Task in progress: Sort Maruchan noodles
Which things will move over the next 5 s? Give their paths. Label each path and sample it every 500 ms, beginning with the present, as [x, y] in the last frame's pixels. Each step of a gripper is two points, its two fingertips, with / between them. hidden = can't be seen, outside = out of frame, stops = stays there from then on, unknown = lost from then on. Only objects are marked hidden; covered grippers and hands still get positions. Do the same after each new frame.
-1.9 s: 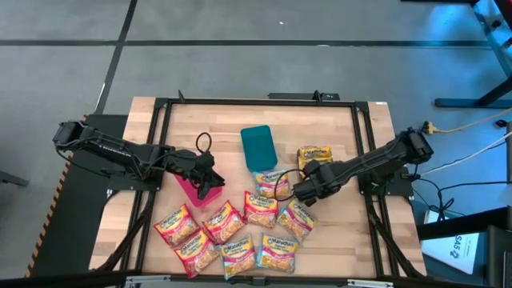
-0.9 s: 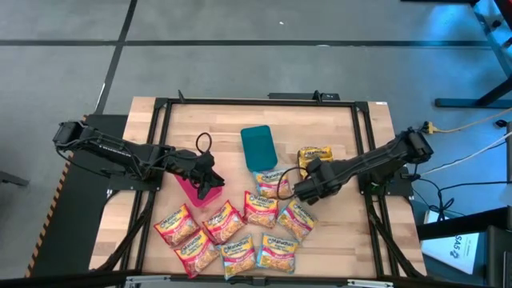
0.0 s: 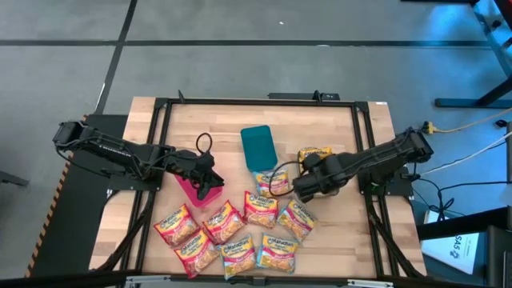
robot's left gripper: [224, 182]/[224, 185] [224, 182]/[224, 185] [224, 175]/[225, 178] [227, 158]/[229, 161] [228, 156]/[229, 158] [228, 155]/[230, 158] [225, 156]/[226, 159] [225, 156]/[226, 159] [225, 156]/[226, 159] [221, 162]/[222, 165] [216, 160]/[218, 163]
robot's right gripper: [318, 181]/[319, 181] [297, 181]/[297, 181] [311, 153]/[311, 153] [325, 137]/[325, 137] [315, 139]/[315, 139] [286, 153]/[286, 153] [279, 174]/[282, 168] [278, 174]/[281, 166] [280, 173]/[282, 165] [281, 176]/[283, 169] [282, 175]/[282, 174]

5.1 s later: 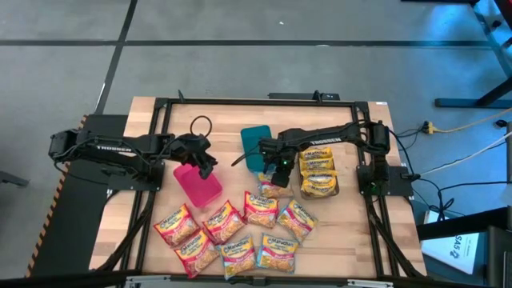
light blue Maruchan noodle packet: [275, 185] [268, 172] [259, 154] [252, 134] [249, 135] [252, 135] stops
robot's right gripper: [282, 175]/[282, 175] [281, 168]/[281, 168] [270, 147]/[270, 147] [264, 124]/[264, 124] [256, 126]/[256, 126] [255, 127]/[255, 127] [256, 130]/[256, 128] [264, 125]/[267, 121] [274, 134]/[276, 132] [268, 136]/[269, 134] [270, 134]/[271, 131]

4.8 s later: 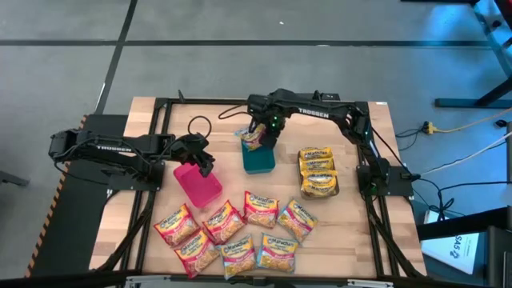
light blue Maruchan noodle packet: [253, 137] [252, 137] [251, 139] [250, 141] [250, 142] [250, 142] [252, 143] [254, 143] [256, 134] [248, 133] [244, 130]
robot's left gripper: [213, 157]/[215, 160] [213, 157]/[215, 160] [215, 157]/[217, 160] [215, 160]/[217, 163] [214, 161]/[216, 164] [205, 163]/[206, 166] [203, 159]/[204, 162] [202, 156]/[204, 159] stops
robot's right gripper: [274, 134]/[275, 132] [268, 135]/[269, 133] [265, 146]/[266, 143] [259, 137]/[260, 134] [246, 134]/[248, 125] [247, 136]/[249, 128] [252, 137]/[254, 132] [254, 135]/[254, 135] [253, 129]/[253, 129] [245, 129]/[245, 129] [243, 123]/[243, 123]

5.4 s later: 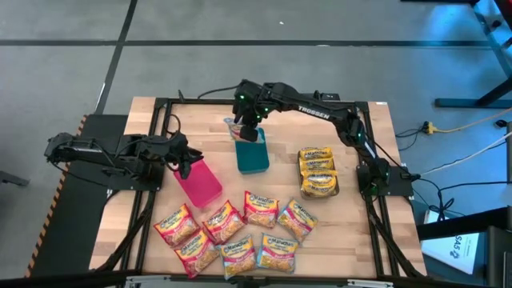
robot's right gripper: [242, 123]/[242, 123] [250, 131]/[250, 131] [255, 128]/[255, 128] [255, 132]/[256, 128] [255, 136]/[258, 128] [255, 151]/[256, 146] [255, 161]/[256, 156] [247, 167]/[248, 162] [253, 163]/[254, 158] [245, 169]/[246, 165] [238, 171]/[240, 167]

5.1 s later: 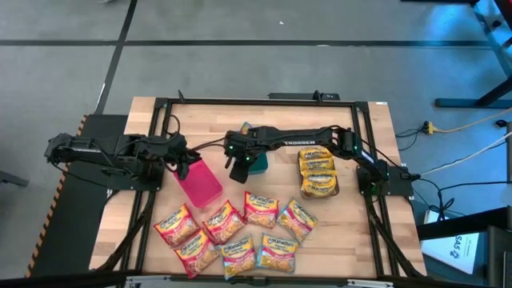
light blue Maruchan noodle packet: [250, 138] [250, 138] [249, 139] [249, 140] [250, 139] [252, 137] [254, 134] [260, 133] stops
robot's right gripper: [236, 170]/[238, 166] [244, 138]/[246, 133] [254, 132]/[256, 128] [252, 135]/[253, 130] [253, 133]/[253, 133] [254, 128]/[254, 128] [256, 125]/[256, 125] [258, 125]/[258, 125] [262, 131]/[262, 131] [260, 130]/[259, 126] [253, 119]/[254, 114]

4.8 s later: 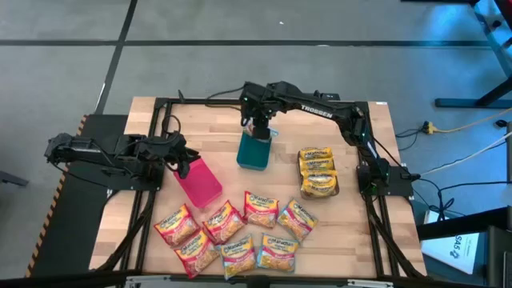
robot's left gripper: [199, 154]/[201, 157] [199, 154]/[201, 157] [199, 154]/[201, 157] [199, 154]/[201, 157] [199, 154]/[201, 157] [199, 154]/[201, 157] [198, 155]/[200, 159] [199, 155]/[200, 159] [199, 156]/[200, 160] [216, 173]/[216, 176] [236, 195]/[236, 198]
robot's right gripper: [256, 122]/[256, 116] [254, 123]/[254, 120] [255, 129]/[255, 126] [257, 134]/[257, 131] [257, 133]/[258, 130] [268, 163]/[268, 161] [299, 174]/[299, 171] [323, 201]/[323, 198] [321, 226]/[322, 223] stops

